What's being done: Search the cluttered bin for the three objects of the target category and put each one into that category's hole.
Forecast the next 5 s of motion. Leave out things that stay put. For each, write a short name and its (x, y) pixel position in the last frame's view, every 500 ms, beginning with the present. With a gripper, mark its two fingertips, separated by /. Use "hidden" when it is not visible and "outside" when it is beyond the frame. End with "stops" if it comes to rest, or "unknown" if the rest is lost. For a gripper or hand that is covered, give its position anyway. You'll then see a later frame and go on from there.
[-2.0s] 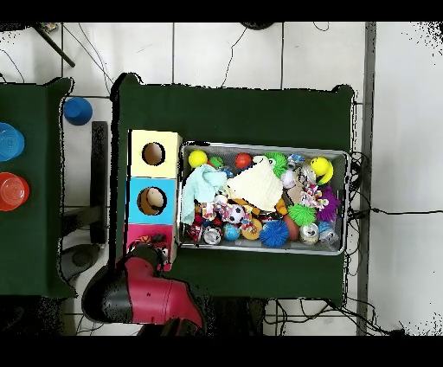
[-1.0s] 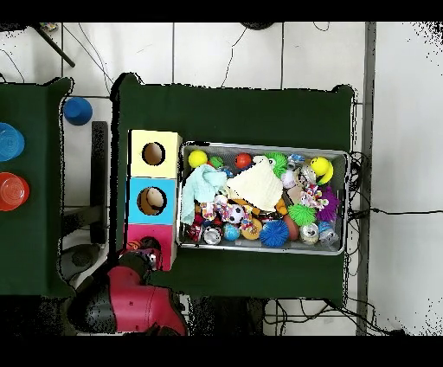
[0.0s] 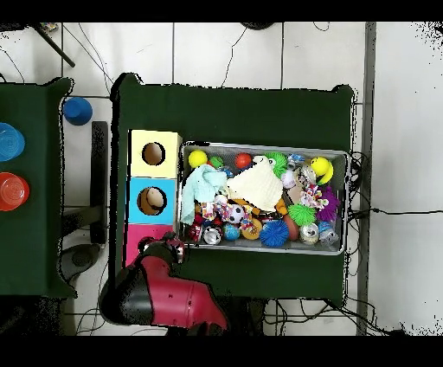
gripper: (178, 232)/(178, 232) (182, 234)/(182, 234) (183, 239)/(189, 240) (183, 234)/(199, 236) (195, 227)/(211, 229) (203, 222)/(219, 224) (202, 222)/(218, 223) (207, 220)/(223, 221) (223, 230)/(238, 232) (227, 242)/(242, 243) (227, 244)/(242, 245)

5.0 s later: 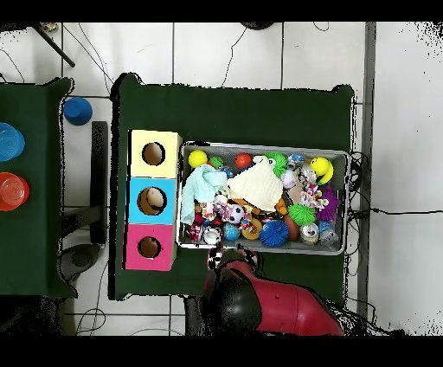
gripper: (227, 244)/(242, 245) (228, 241)/(243, 242) (233, 233)/(248, 233) (238, 229)/(253, 228) (250, 235)/(265, 235) (258, 241)/(273, 240) (267, 245)/(281, 244) (272, 248)/(286, 247) (275, 250)/(289, 250) (277, 251)/(291, 251) (281, 250)/(294, 249)

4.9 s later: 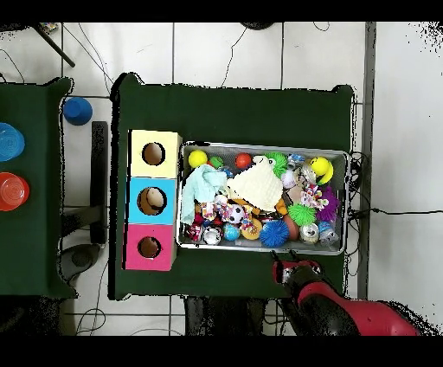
gripper: (279, 251)/(292, 250) (284, 247)/(297, 247) (283, 245)/(295, 244) (281, 242)/(294, 240) (276, 240)/(288, 238) (276, 236)/(288, 234) (285, 239)/(297, 238) (291, 239)/(303, 238) (285, 237)/(297, 235) stops

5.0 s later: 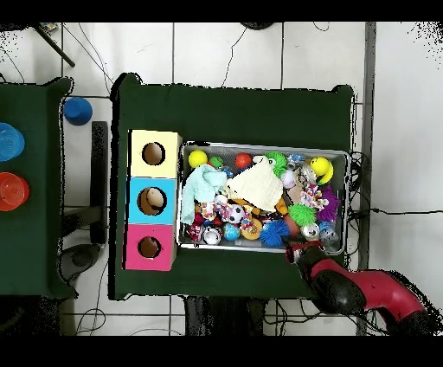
gripper: (285, 236)/(297, 233) (286, 234)/(297, 232) (286, 233)/(297, 231) (286, 231)/(297, 229) (286, 231)/(297, 229) (286, 229)/(297, 227) (289, 224)/(300, 221) (300, 221)/(300, 221) (302, 222)/(302, 222) (301, 223)/(307, 222) (300, 224)/(312, 221)

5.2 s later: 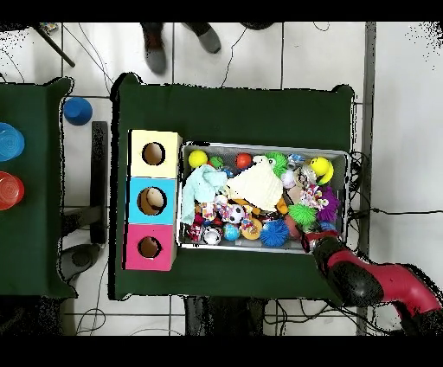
gripper: (301, 224)/(313, 222) (296, 224)/(307, 221) (286, 224)/(298, 221) (284, 224)/(295, 221) (288, 220)/(288, 220) (286, 219)/(286, 219) (288, 230)/(291, 229) (283, 233)/(295, 228) (282, 234)/(294, 229) (260, 236)/(272, 230) (236, 234)/(247, 227)

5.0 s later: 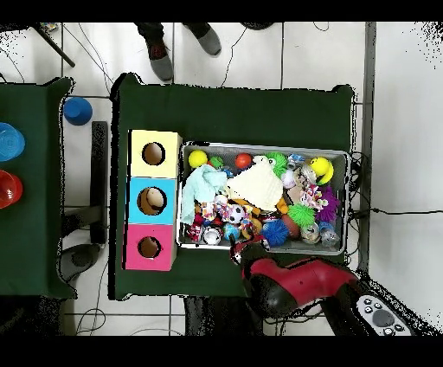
gripper: (236, 234)/(247, 227) (242, 234)/(254, 229) (248, 228)/(261, 225) (246, 222)/(260, 219) (252, 212)/(266, 210) (248, 207)/(263, 205) (233, 207)/(248, 205) (220, 211)/(234, 209) (219, 212)/(232, 210) (222, 216)/(235, 214) (220, 220)/(233, 218)

